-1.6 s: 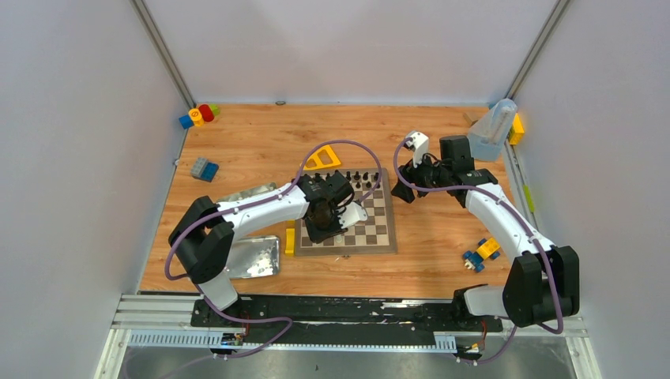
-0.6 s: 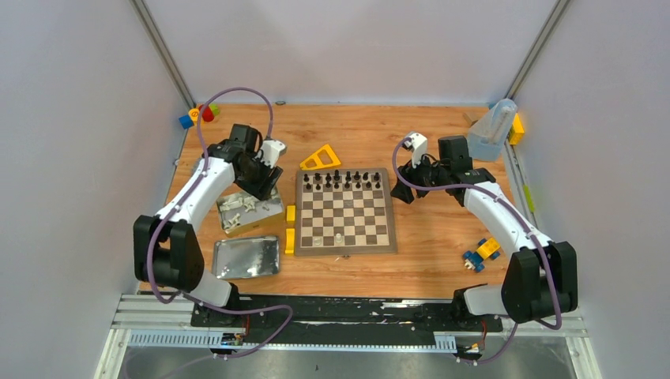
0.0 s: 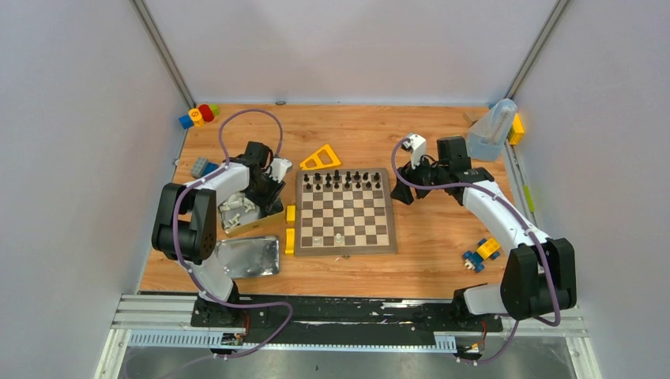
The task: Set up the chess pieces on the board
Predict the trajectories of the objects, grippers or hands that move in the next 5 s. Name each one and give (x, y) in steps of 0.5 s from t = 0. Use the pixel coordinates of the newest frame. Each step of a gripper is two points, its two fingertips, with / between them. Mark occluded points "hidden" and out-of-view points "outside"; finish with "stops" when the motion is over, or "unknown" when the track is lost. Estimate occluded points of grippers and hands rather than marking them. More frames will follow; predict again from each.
white chess pawn: hidden hidden hidden hidden hidden (332, 221) (337, 229) (347, 230) hidden hidden hidden
robot's left gripper: (261, 205)/(269, 210) (259, 201)/(264, 204) (274, 192)/(278, 195) (336, 204)/(338, 208) (336, 206)/(345, 219) (292, 179)/(306, 192) (272, 184)/(287, 195) stops
robot's right gripper: (391, 195)/(403, 184) (391, 196)/(403, 185) (388, 196)/(399, 185) (389, 195)/(401, 185) (390, 196)/(402, 185) (360, 211)/(368, 198) (339, 216)/(345, 203) (343, 218)/(350, 206) (346, 223)/(352, 214) (347, 225)/(352, 216) (348, 228)/(351, 222)

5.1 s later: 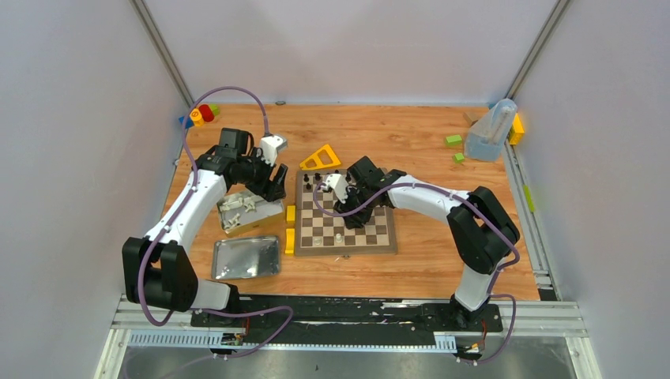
robot's left gripper: (268, 184)/(284, 195) (274, 185)/(289, 196) (315, 178)/(322, 182) (339, 184)/(341, 183) (342, 183)/(344, 182) stops
robot's right gripper: (349, 227)/(351, 222) (352, 226)/(354, 223) (348, 201)/(350, 198) (344, 190)/(346, 187) (343, 188)/(345, 186) (344, 187)/(346, 184) (346, 182)/(348, 179) (346, 188)/(348, 185) stops

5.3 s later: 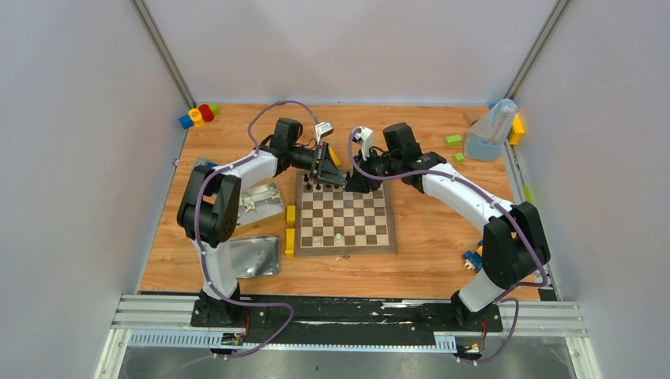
robot's left gripper: (347, 185)/(347, 184) (346, 185)/(347, 185) (346, 187)/(347, 187) (347, 188)/(347, 188) (347, 192)/(347, 192) (324, 190)/(331, 191) (301, 176)/(312, 183) (298, 179)/(310, 186) (296, 178)/(308, 186) stops
robot's right gripper: (347, 187)/(349, 184) (348, 186)/(351, 184) (348, 188)/(350, 185) (348, 188)/(351, 185) (349, 187)/(351, 185) (356, 210)/(362, 201) (353, 228)/(358, 218) (354, 225)/(357, 220) (359, 225)/(360, 224) (375, 228)/(376, 227) (380, 228)/(380, 227)

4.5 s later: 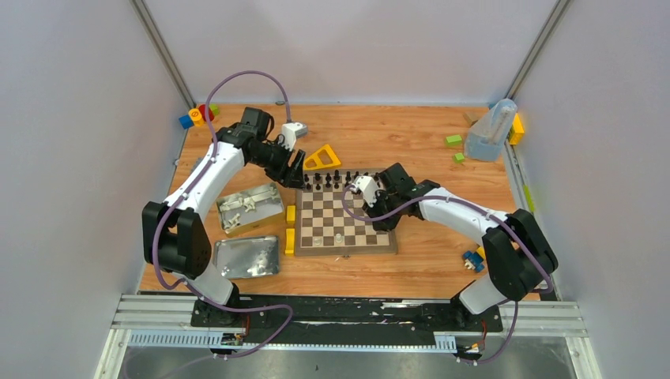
robot's left gripper: (292, 179)/(305, 187) (292, 179)/(305, 188) (290, 180)/(303, 189) (288, 180)/(302, 189) (287, 180)/(301, 190) (269, 187)/(286, 199) (260, 190)/(271, 200) (264, 189)/(273, 196) (268, 195)/(274, 203) (273, 197)/(276, 202) (272, 201)/(273, 202)
robot's right gripper: (375, 228)/(376, 227) (380, 228)/(380, 227) (380, 231)/(383, 227) (380, 231)/(383, 227) (380, 231)/(382, 227) (373, 219)/(380, 208) (375, 204)/(381, 196) (377, 206)/(383, 199) stops

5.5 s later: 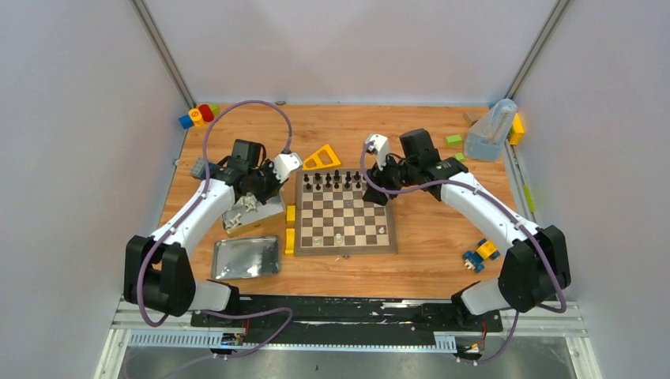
white chess pawn: hidden hidden hidden (348, 197) hidden hidden hidden (361, 182) (362, 183) (362, 184) hidden
robot's left gripper: (277, 192)/(278, 193) (331, 187)/(332, 188) (344, 199)/(344, 200) (345, 201)/(346, 202) (346, 201)/(347, 202) (340, 188)/(348, 210) (349, 171)/(353, 195) (359, 174)/(359, 191) (363, 181)/(363, 190) stops
robot's right gripper: (364, 199)/(371, 187) (351, 191)/(356, 183) (352, 191)/(355, 187) (349, 195)/(351, 193) (348, 198)/(348, 197) (353, 193)/(353, 192) (360, 185)/(361, 185) (365, 180)/(364, 180) stops

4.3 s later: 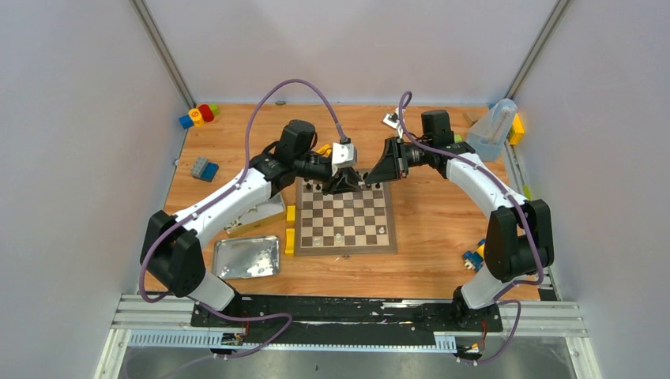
white chess pawn: (362, 184) hidden hidden hidden hidden hidden hidden (326, 220) (326, 220) hidden hidden
robot's left gripper: (362, 183)/(362, 190) (363, 184)/(363, 190) (362, 187)/(362, 187) (327, 198)/(327, 198) (319, 215)/(319, 215) (325, 219)/(325, 219) (325, 213)/(326, 222) (311, 197)/(315, 210) (321, 204)/(325, 215) (327, 206)/(331, 215) (327, 216)/(330, 223)
robot's right gripper: (365, 180)/(365, 180) (365, 180)/(365, 180) (365, 182)/(365, 181) (397, 169)/(399, 168) (407, 173)/(410, 172) stops

